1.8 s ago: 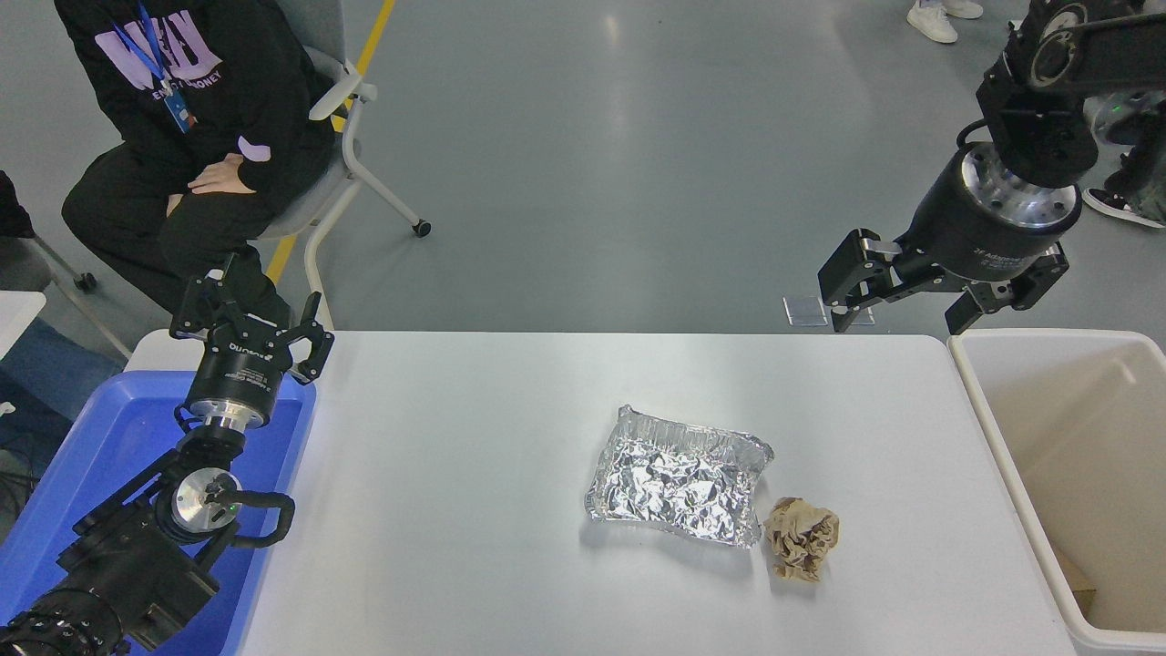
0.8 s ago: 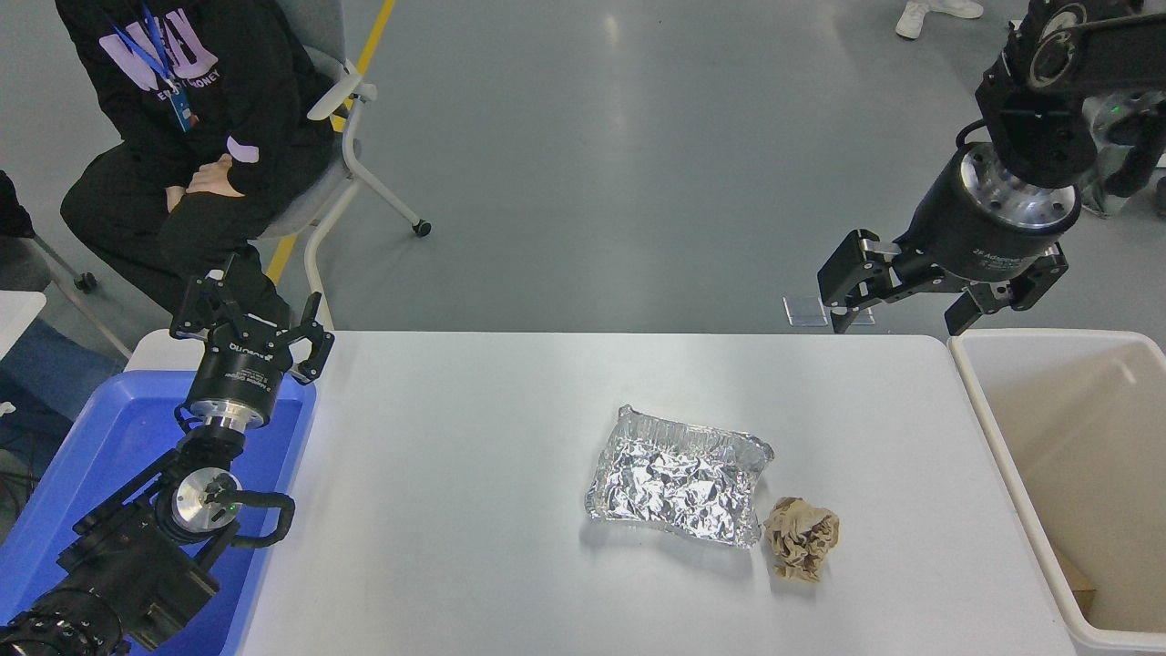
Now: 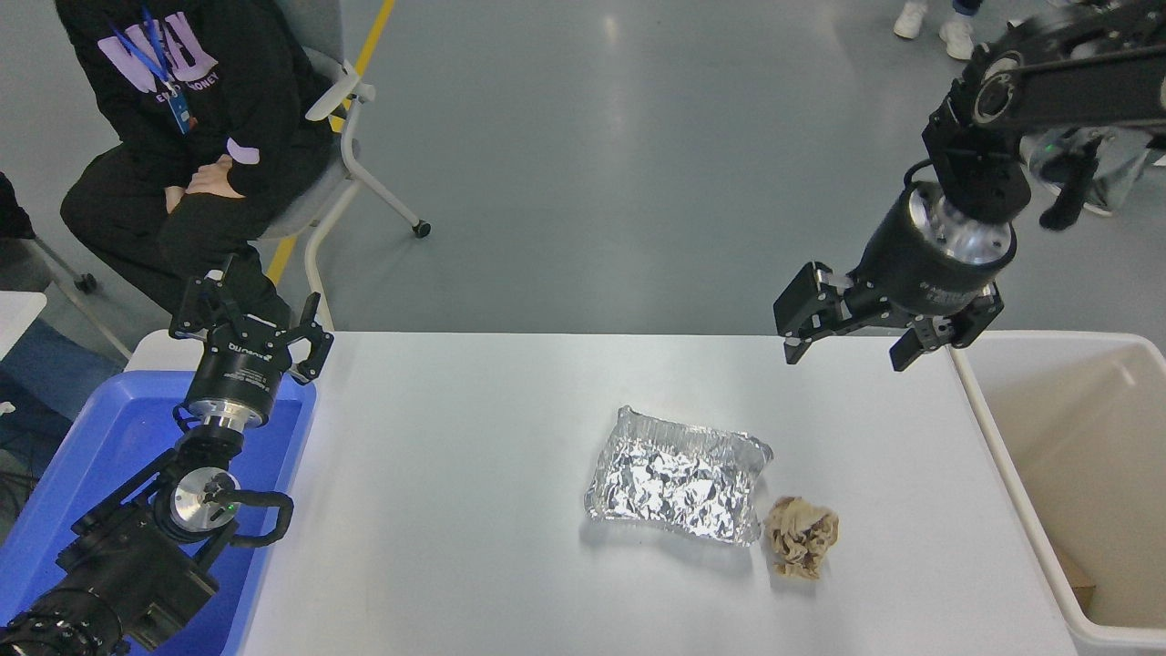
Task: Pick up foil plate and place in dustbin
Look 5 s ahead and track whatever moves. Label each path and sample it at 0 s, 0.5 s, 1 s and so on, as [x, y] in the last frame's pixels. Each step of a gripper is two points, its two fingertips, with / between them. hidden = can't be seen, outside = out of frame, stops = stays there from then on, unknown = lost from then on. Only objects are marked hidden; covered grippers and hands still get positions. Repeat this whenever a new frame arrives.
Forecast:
silver foil plate: [678, 477] [678, 477] [678, 477] [678, 477] [678, 477] [677, 477] [674, 477] [667, 476] [663, 484] [665, 466] [703, 380]
crumpled brown paper ball: [802, 538] [802, 538] [802, 538] [802, 538] [796, 540] [789, 542] [787, 543] [780, 545] [780, 548] stops
robot's right gripper: [800, 351]/[899, 358] [731, 428]/[806, 440] [718, 466]/[787, 485] [720, 463]/[787, 484] [720, 479]/[773, 497] [727, 489]/[761, 501] [733, 493]/[754, 500] [742, 499]/[742, 499] [739, 504]/[739, 504] [745, 474]/[745, 474] [817, 310]/[817, 310]

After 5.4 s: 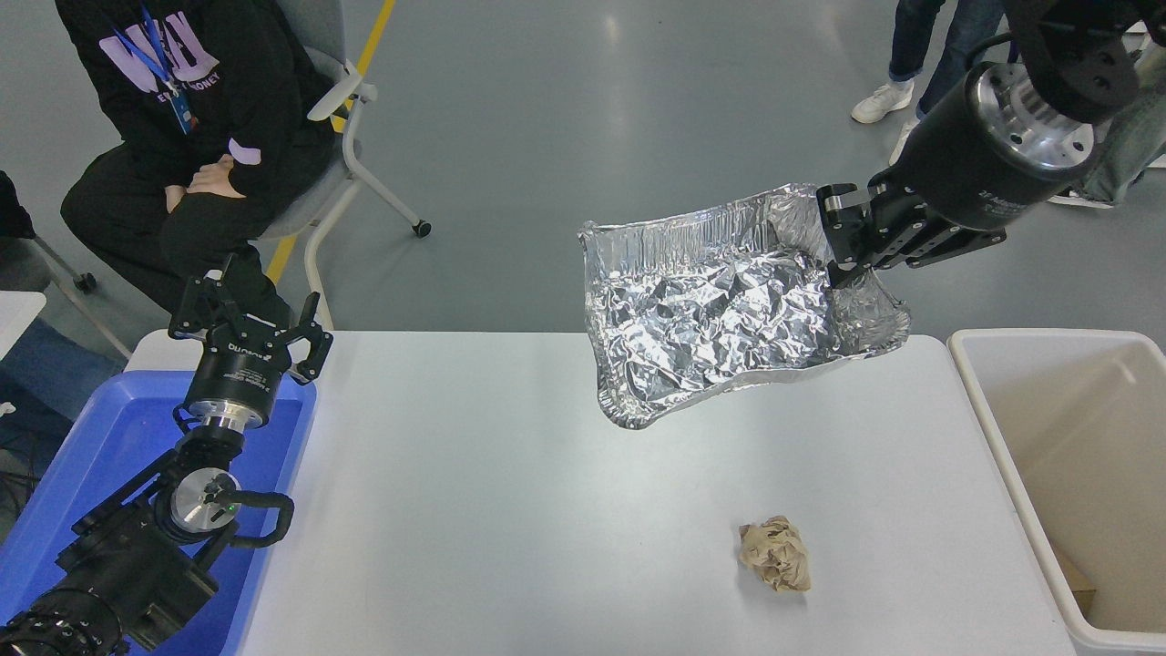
silver foil plate: [738, 302] [848, 291] [1065, 280] [1164, 342] [1162, 397] [1128, 434] [1109, 449] [1081, 502] hidden hidden hidden
robot's right gripper: [842, 275]/[842, 275] [934, 276]/[934, 276] outside outside outside outside outside outside outside outside [1014, 429]/[1091, 490]

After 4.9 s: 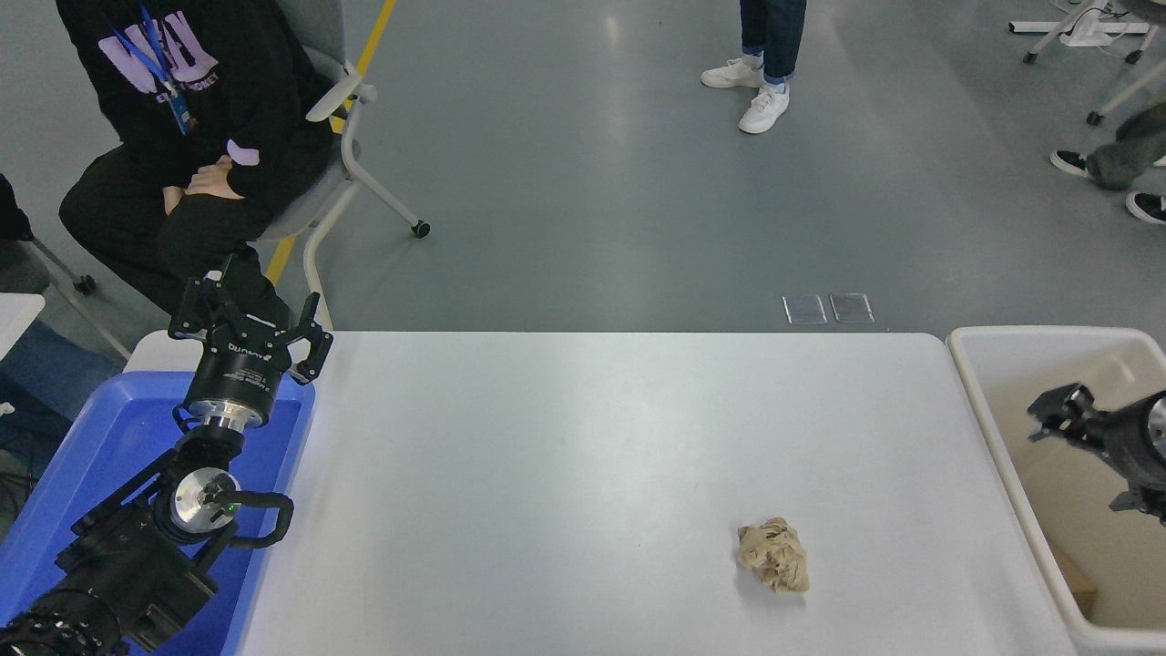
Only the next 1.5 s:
robot's right gripper: [1052, 438]/[1128, 502] [868, 335]/[958, 375] [775, 325]/[876, 340] [807, 324]/[909, 339]

